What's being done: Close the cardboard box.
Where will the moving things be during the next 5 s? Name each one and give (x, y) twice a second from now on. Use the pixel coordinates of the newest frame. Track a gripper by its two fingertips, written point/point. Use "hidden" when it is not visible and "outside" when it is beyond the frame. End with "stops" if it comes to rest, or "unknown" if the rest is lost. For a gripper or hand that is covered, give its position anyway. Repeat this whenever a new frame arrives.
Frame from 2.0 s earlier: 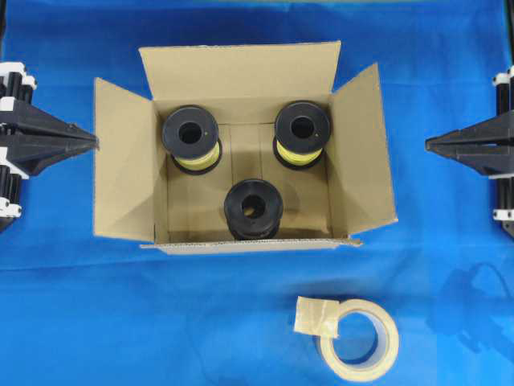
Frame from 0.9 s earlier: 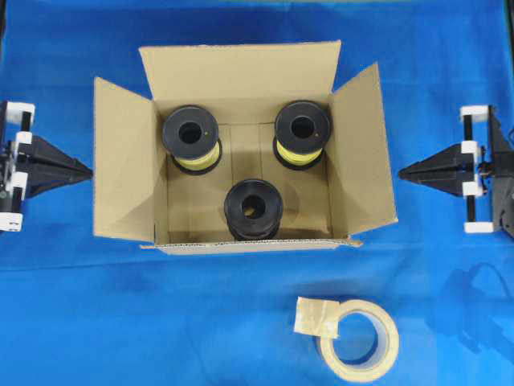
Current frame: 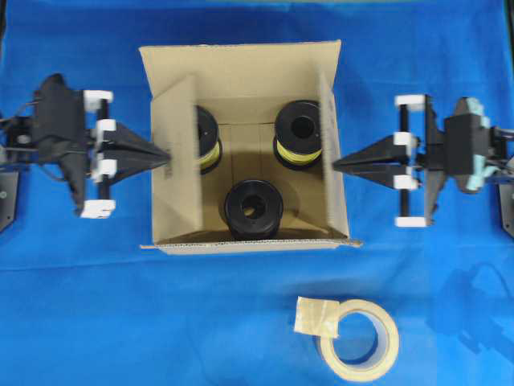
cardboard box: (246, 150) (246, 150) (246, 150) (246, 146) (246, 140) (246, 138) (246, 139) (246, 142) stops
robot's left gripper: (168, 157)/(168, 161) (217, 153)/(217, 156) (221, 156)/(221, 159) (262, 131)/(263, 134) (287, 95)/(287, 99) (281, 88)/(282, 91) (287, 98)/(288, 101) (287, 98)/(288, 101) (286, 101)/(286, 104) stops
robot's right gripper: (337, 169)/(337, 163) (289, 164)/(289, 157) (287, 168)/(287, 162) (287, 168)/(287, 162) (287, 168)/(287, 162) (287, 168)/(287, 162) (287, 168)/(287, 162) (289, 165)/(289, 159) (325, 201)/(324, 193) (348, 304)/(345, 297) (337, 259)/(335, 252)

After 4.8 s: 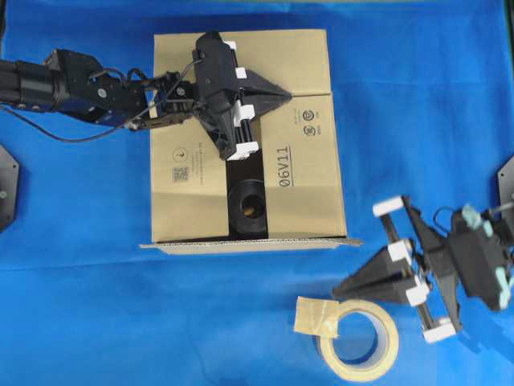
cardboard box: (246, 143) (246, 144) (246, 140) (246, 138) (246, 138) (246, 138) (246, 138) (246, 140) (246, 153) (247, 166) (247, 173)
robot's left gripper: (285, 103)/(286, 106) (285, 104)/(285, 107) (285, 110)/(286, 113) (285, 110)/(286, 113) (286, 91)/(286, 94) outside outside (242, 9)/(243, 12) (240, 14)/(241, 17) (251, 50)/(252, 53) (255, 120)/(255, 123)
robot's right gripper: (341, 303)/(338, 295) (328, 206)/(328, 199) (318, 198)/(318, 192) (317, 199)/(318, 193) (318, 199)/(318, 193) (317, 198)/(317, 192) stops

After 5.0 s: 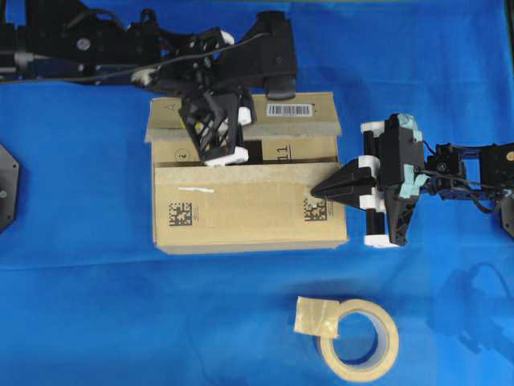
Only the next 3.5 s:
robot's left gripper: (255, 119)/(255, 123) (239, 145)/(240, 148) (238, 146)/(238, 149) (241, 147)/(242, 150) (215, 155)/(215, 158) (182, 161)/(182, 164) (180, 169)/(180, 172) (181, 170)/(181, 173)
robot's right gripper: (315, 195)/(316, 189) (313, 186)/(314, 180) (312, 163)/(313, 157) stops

